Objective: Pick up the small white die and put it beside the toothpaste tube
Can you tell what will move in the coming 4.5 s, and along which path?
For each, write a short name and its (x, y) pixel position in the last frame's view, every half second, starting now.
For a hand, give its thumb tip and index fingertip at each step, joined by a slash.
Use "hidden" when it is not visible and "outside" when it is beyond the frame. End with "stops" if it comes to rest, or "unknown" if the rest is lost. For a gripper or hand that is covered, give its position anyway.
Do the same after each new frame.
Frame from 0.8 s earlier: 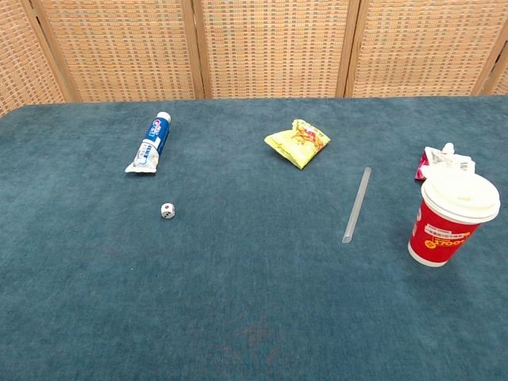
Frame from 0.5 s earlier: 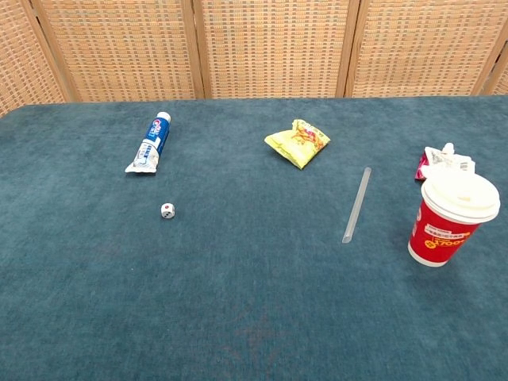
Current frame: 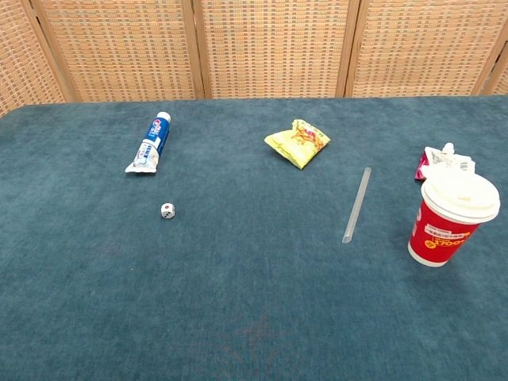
small white die: (167, 210) (167, 210) (167, 210) (167, 210) (167, 210) (167, 210) (170, 206) (167, 155) (167, 150) (111, 162)
robot hand: outside outside outside (152, 199)/(163, 172) (162, 211)/(167, 191) (166, 216)/(169, 201) (168, 212)/(172, 198) (165, 162)/(169, 148) (152, 126)/(165, 94) (137, 135)/(153, 59)

